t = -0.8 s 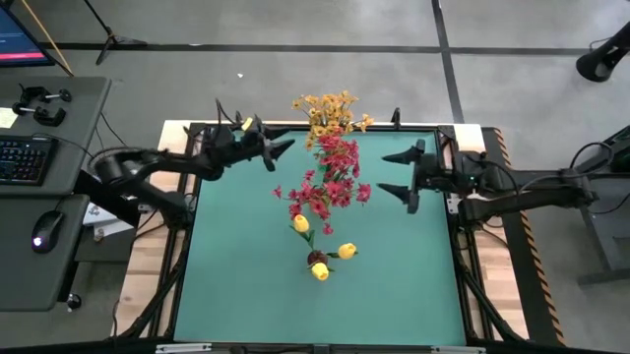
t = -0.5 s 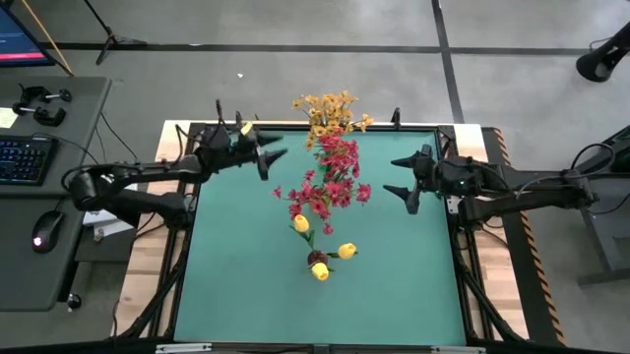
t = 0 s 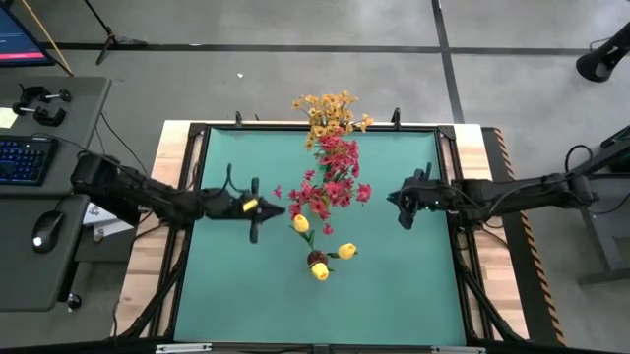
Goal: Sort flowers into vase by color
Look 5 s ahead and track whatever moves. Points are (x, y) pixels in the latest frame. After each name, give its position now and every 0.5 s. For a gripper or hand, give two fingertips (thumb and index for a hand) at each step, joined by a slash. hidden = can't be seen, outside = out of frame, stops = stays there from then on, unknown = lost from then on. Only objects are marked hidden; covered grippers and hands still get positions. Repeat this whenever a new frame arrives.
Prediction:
robot's left gripper: (286, 210)/(286, 210) (271, 208)/(271, 208) (270, 199)/(270, 199) (270, 199)/(270, 199) (260, 193)/(260, 193) (247, 183)/(247, 183) (232, 174)/(232, 174) (213, 165)/(213, 165) (246, 181)/(246, 181) (248, 200)/(248, 201) (248, 201)/(248, 201)
robot's right gripper: (388, 198)/(389, 195) (387, 200)/(387, 199) (397, 213)/(397, 213) stops

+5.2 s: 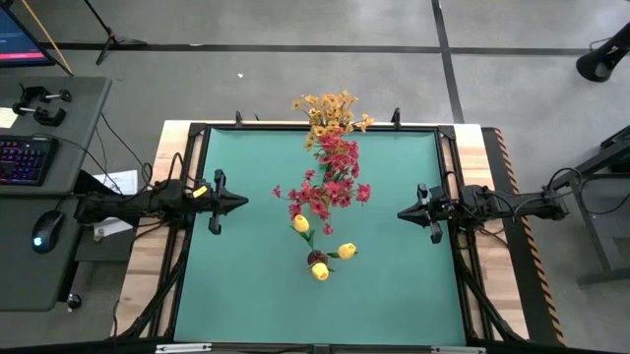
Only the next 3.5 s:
human hand: outside outside outside outside (4, 245)/(11, 232) (22, 233)/(38, 215) stops

